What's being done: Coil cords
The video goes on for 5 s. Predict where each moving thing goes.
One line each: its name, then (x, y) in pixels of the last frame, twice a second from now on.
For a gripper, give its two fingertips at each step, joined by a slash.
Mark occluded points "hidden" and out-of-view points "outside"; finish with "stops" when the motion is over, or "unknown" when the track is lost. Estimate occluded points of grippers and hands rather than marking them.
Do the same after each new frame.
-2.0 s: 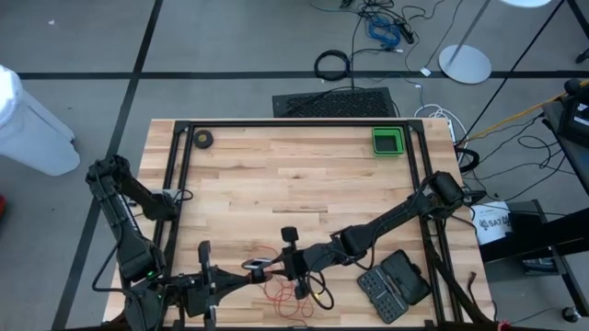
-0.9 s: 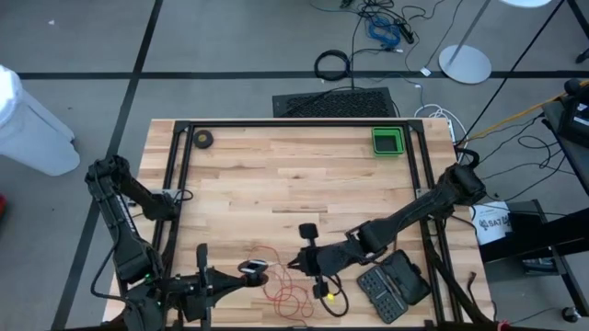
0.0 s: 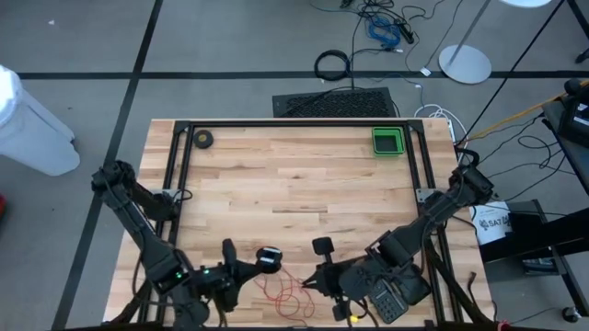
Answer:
black wire spool: (269, 260) (280, 281) (291, 303) (290, 317) (285, 314) (283, 304) (286, 296) (291, 288) (291, 287) (291, 286) (290, 280)
thin red wire: (286, 293) (284, 290) (282, 287) (278, 287) (276, 286) (278, 287) (280, 289) (283, 291) stops
robot's left gripper: (263, 268)/(263, 269) (275, 300)/(275, 300) (278, 311)/(278, 311) (274, 329)/(274, 329) (273, 329)/(273, 329) (270, 312)/(270, 312) (277, 298)/(277, 298) (281, 295)/(281, 295) (282, 291)/(282, 291) stops
robot's right gripper: (303, 286)/(303, 286) (301, 282)/(301, 282) (288, 281)/(288, 281) (285, 290)/(285, 290) (292, 296)/(292, 296) (299, 301)/(299, 301) (309, 298)/(309, 298) (309, 291)/(309, 291) (305, 285)/(305, 285) (301, 285)/(301, 281) (300, 290)/(299, 282)

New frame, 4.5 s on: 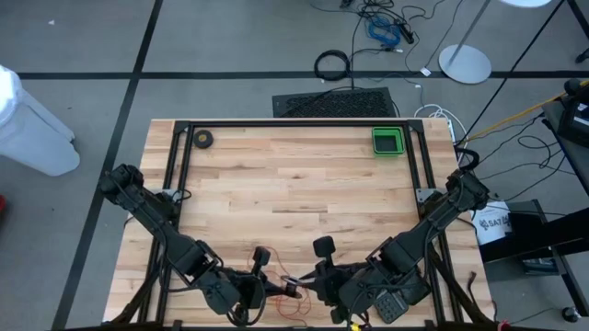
black wire spool: (291, 286) (290, 280) (290, 274) (290, 273) (291, 273) (291, 273) (292, 272) (295, 268) (305, 258) (310, 252) (313, 248)
thin red wire: (284, 291) (284, 291) (284, 291) (284, 291) (284, 291) (284, 291) (284, 291) (284, 289) (282, 283) (283, 279) (286, 277)
robot's left gripper: (282, 292)/(282, 292) (280, 288)/(280, 288) (283, 279)/(283, 279) (283, 280)/(283, 280) (283, 279)/(283, 280) (284, 278)/(283, 278) (285, 279)/(285, 279) (285, 276)/(284, 282) (273, 268)/(275, 277) (286, 259)/(289, 271) (297, 252)/(302, 270)
robot's right gripper: (301, 285)/(301, 281) (300, 290)/(299, 282) (296, 282)/(294, 272) (298, 278)/(297, 268) (300, 272)/(299, 263) (300, 273)/(299, 263) (298, 266)/(297, 265) (298, 265)/(298, 265) (309, 248)/(309, 248) (317, 243)/(317, 243) (321, 236)/(321, 236)

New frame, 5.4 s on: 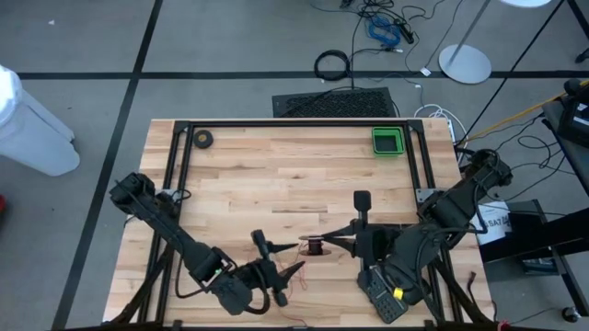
black wire spool: (315, 246) (315, 245) (316, 245) (316, 245) (316, 245) (315, 246) (312, 250) (293, 243) (284, 230) (289, 235) (291, 247)
thin red wire: (289, 276) (289, 276) (289, 276) (289, 276) (289, 276) (289, 276) (288, 276) (290, 276) (291, 274) (280, 277) (277, 279)
robot's left gripper: (298, 244)/(305, 261) (296, 250)/(302, 267) (299, 252)/(304, 267) (299, 250)/(303, 264) (301, 253)/(303, 261) (302, 256)/(304, 262) (302, 250)/(302, 251) (308, 247)/(308, 247) (307, 255)/(307, 255) (288, 255)/(288, 255) (274, 255)/(274, 255)
robot's right gripper: (322, 237)/(322, 237) (322, 237)/(322, 237) (322, 237)/(322, 237) (322, 237)/(322, 237) (322, 237)/(322, 237) (322, 237)/(322, 237) (318, 243)/(318, 243) (300, 237)/(300, 237) (293, 225)/(293, 225) (297, 230)/(297, 230) (297, 243)/(297, 243)

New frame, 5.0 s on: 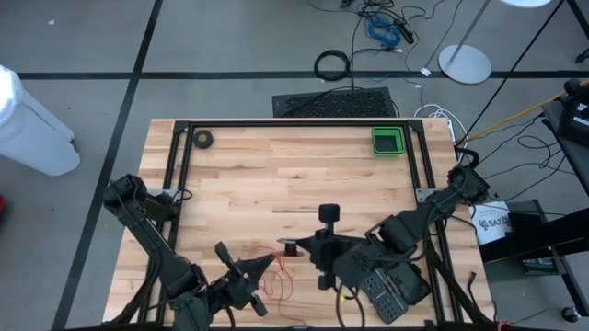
black wire spool: (291, 247) (296, 266) (302, 269) (307, 254) (316, 247) (322, 251) (331, 256) (339, 248) (348, 239) (355, 237) (372, 208)
thin red wire: (277, 279) (279, 280) (283, 283) (284, 280) (288, 279) (290, 278) (291, 278) (290, 276) (286, 273) (281, 272) (282, 266)
robot's left gripper: (274, 255)/(274, 255) (278, 265)/(278, 267) (279, 271)/(281, 277) (291, 259)/(293, 269) (297, 260)/(299, 270) (308, 254)/(310, 262) (297, 240)/(300, 247) (289, 242)/(290, 247) (278, 258)/(278, 258) (252, 259)/(252, 259) (242, 271)/(242, 271)
robot's right gripper: (297, 243)/(297, 243) (304, 265)/(304, 265) (307, 262)/(307, 262) (313, 246)/(313, 246) (324, 239)/(324, 239) (327, 243)/(327, 243) (339, 249)/(339, 249) (346, 244)/(346, 244) (355, 233)/(355, 233) (362, 236)/(362, 236) (380, 205)/(380, 205)

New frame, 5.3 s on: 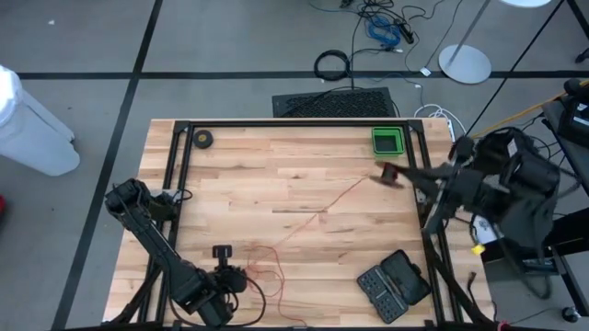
black wire spool: (389, 175) (386, 179) (383, 183) (376, 193) (361, 217) (356, 224) (354, 230) (353, 235) stops
thin red wire: (284, 258) (285, 261) (286, 264) (285, 267) (284, 271) (288, 273) stops
robot's left gripper: (239, 273)/(239, 273) (239, 277)/(239, 277) (245, 278)/(246, 285) (246, 283)/(246, 291) (238, 292)/(238, 301) (259, 254)/(263, 262) (288, 257)/(292, 265) (316, 263)/(319, 278) (319, 260)/(323, 278) (323, 261)/(327, 279) (328, 256)/(334, 273)
robot's right gripper: (400, 170)/(400, 170) (417, 136)/(417, 136) (407, 153)/(407, 153) (384, 189)/(384, 189) (368, 215)/(368, 215) (364, 218)/(364, 218) (361, 229)/(361, 229) stops

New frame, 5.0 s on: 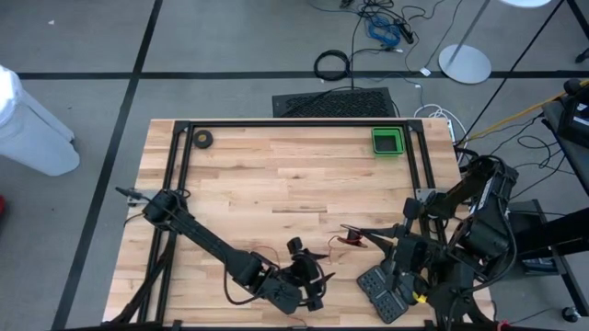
black wire spool: (353, 236) (353, 236) (353, 236) (353, 236) (353, 236) (353, 236) (352, 237) (343, 236) (330, 229) (319, 223) (312, 224)
robot's left gripper: (328, 256)/(334, 273) (328, 257)/(333, 274) (328, 257)/(334, 274) (329, 258)/(333, 270) (331, 256)/(334, 265) (332, 260)/(332, 262) (332, 261)/(332, 261) (332, 253)/(332, 253) (332, 255)/(332, 255) (336, 266)/(336, 267) (342, 279)/(342, 279)
robot's right gripper: (360, 230)/(360, 230) (360, 230)/(360, 230) (360, 231)/(360, 231) (360, 230)/(360, 230) (360, 230)/(360, 230) (360, 231)/(360, 231) (360, 230)/(360, 230) (353, 236)/(353, 236) (332, 226)/(332, 226) (329, 219)/(329, 219) (318, 215)/(318, 215)

